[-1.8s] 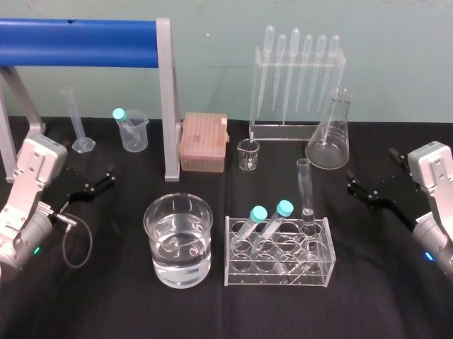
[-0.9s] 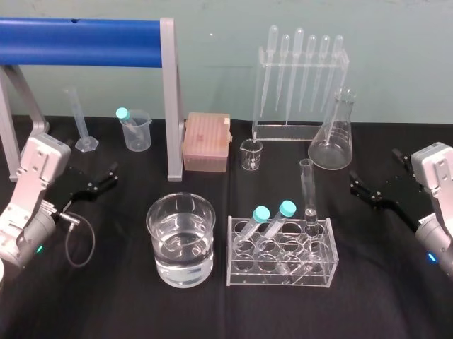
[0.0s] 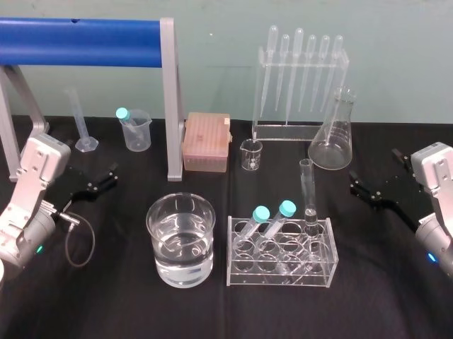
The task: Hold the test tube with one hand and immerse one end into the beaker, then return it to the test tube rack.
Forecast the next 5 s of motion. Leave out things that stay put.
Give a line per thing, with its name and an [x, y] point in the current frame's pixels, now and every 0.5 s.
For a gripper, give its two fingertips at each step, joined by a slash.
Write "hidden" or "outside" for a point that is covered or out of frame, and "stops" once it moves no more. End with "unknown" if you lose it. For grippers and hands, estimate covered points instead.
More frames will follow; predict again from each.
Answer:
robot's right gripper: [348, 170]/[387, 151] [351, 157]/[391, 140] [344, 108]/[378, 92] [310, 152]/[336, 124] [292, 172]/[316, 145] [284, 181]/[308, 154] [280, 183]/[305, 157] [279, 180]/[304, 155] [280, 181]/[305, 155] [282, 176]/[301, 158] [290, 171]/[296, 164]

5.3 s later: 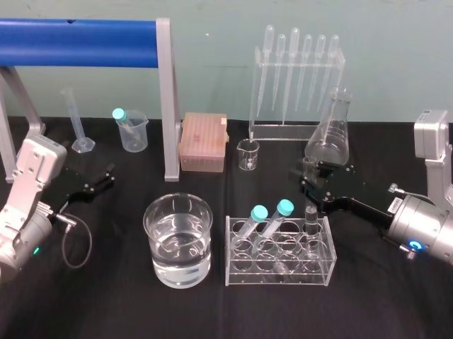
clear glass test tube: [311, 208] [313, 201] [321, 171] [319, 139] [308, 141] [300, 142] [300, 142] [300, 142] [296, 137] [263, 119] [200, 128]
robot's right gripper: [290, 171]/[296, 165] [293, 165]/[298, 159] [310, 128]/[316, 122] [305, 93]/[311, 88] [287, 102]/[293, 97] [288, 102]/[294, 96] [288, 101]/[294, 96] [288, 101]/[294, 96] [288, 101]/[294, 96] [247, 73]/[252, 65] [169, 89]/[172, 80]

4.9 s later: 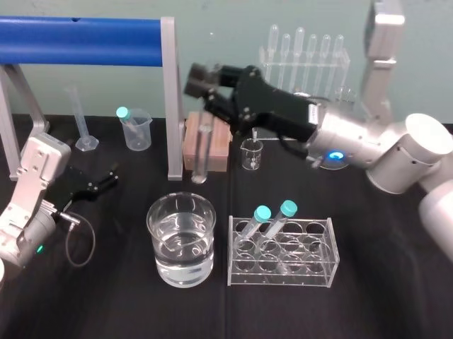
clear glass test tube: [206, 122] [176, 152] [169, 175] [168, 194] [169, 200] stops
robot's right gripper: [182, 82]/[185, 72] [146, 116]/[148, 106] [136, 142]/[138, 133] [135, 166]/[137, 157] [137, 173]/[139, 165] stops

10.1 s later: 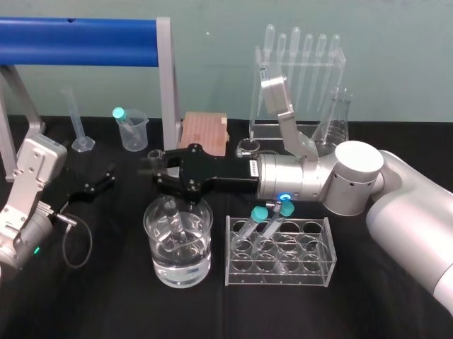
clear glass test tube: [169, 201] [222, 164] [275, 128] [311, 118] [323, 146] [328, 166] [322, 176] [316, 186] [311, 196] [309, 203] [309, 205]
robot's right gripper: [137, 175]/[139, 166] [158, 108]/[160, 99] [232, 44]/[236, 34] [312, 74]/[317, 67] [321, 108]/[327, 102] [306, 124]/[312, 119] [305, 134]/[310, 129] [297, 146]/[301, 141] [290, 160]/[295, 154] [288, 167]/[292, 162] [288, 168]/[292, 162]

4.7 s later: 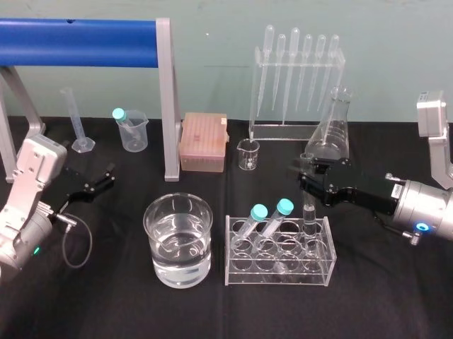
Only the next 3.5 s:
robot's right gripper: [287, 169]/[292, 163] [287, 168]/[292, 162] [281, 173]/[294, 156] [280, 177]/[298, 153] [283, 133]/[301, 103] [339, 100]/[375, 78] [325, 168]/[356, 156] [325, 169]/[356, 157]

